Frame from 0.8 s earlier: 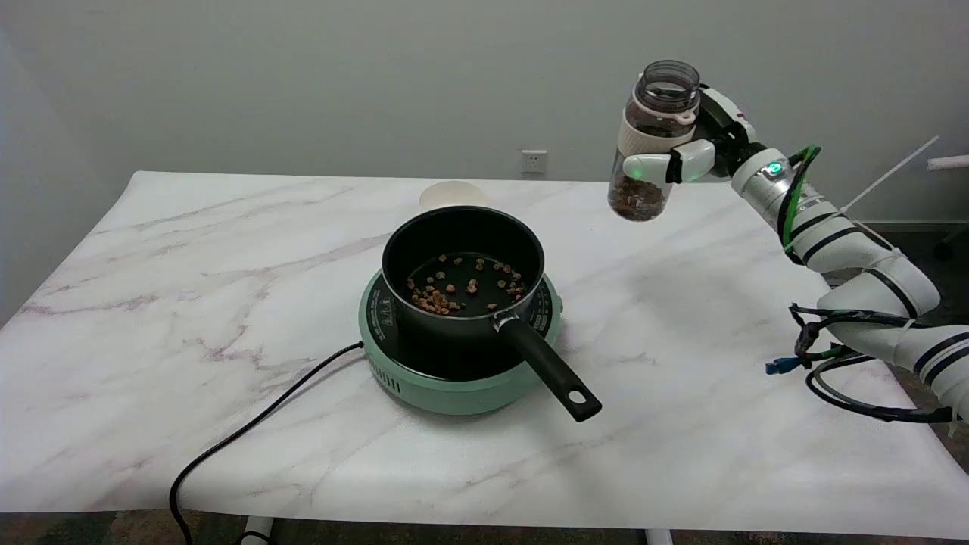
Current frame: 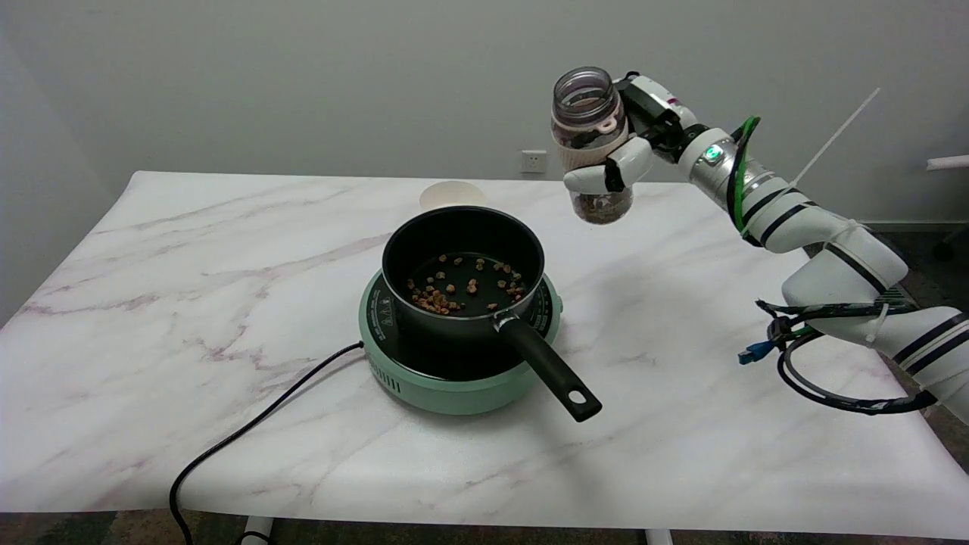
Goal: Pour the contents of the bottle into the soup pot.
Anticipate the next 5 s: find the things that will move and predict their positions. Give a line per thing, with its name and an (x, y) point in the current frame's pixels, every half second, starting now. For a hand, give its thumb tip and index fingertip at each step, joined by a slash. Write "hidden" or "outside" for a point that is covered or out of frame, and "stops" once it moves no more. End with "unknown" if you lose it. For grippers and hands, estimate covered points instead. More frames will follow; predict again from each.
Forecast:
clear bottle with beige sleeve: (594, 147) (597, 151) (600, 154) (601, 157) (594, 157) (586, 156) (582, 155) (582, 152) (577, 148) (574, 140) (570, 138)
white robot hand: (569, 180)/(578, 117) (574, 188)/(576, 118) (578, 195)/(574, 120) (580, 202)/(570, 121) (574, 207)/(561, 122) (568, 211)/(551, 123) (567, 213)/(545, 125) (571, 213)/(544, 126) (569, 211)/(537, 124) (566, 204)/(531, 121) (565, 204)/(527, 123)

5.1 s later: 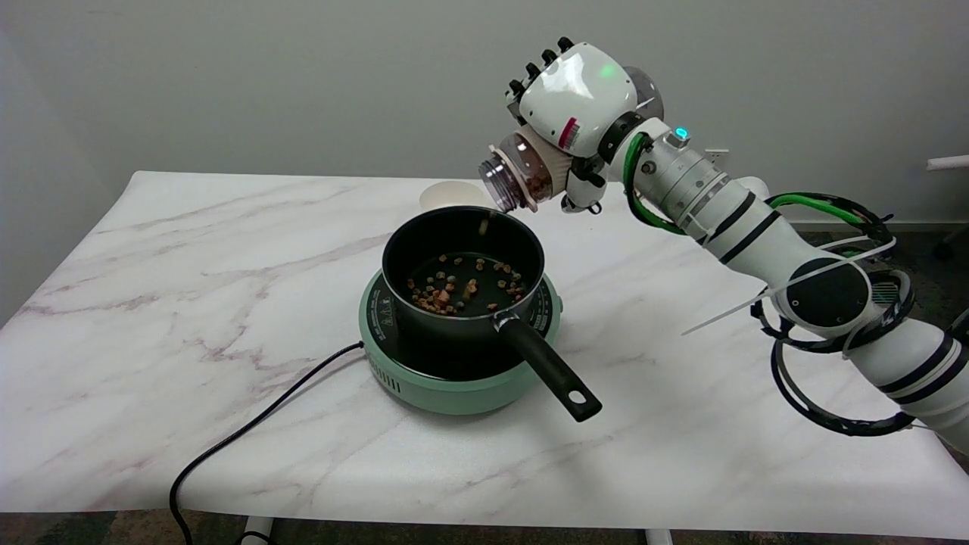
clear bottle with beige sleeve: (569, 139) (570, 130) (571, 119) (572, 111) (571, 117) (571, 130) (571, 138) (569, 139) (574, 133) (576, 113) (572, 96)
white robot hand: (565, 206)/(527, 124) (567, 196)/(525, 118) (570, 187)/(523, 111) (573, 181)/(522, 106) (575, 184)/(520, 115) (578, 194)/(518, 130) (580, 201)/(516, 141) (580, 201)/(516, 142) (584, 195)/(518, 137) (587, 177)/(519, 120) (582, 163)/(513, 106)

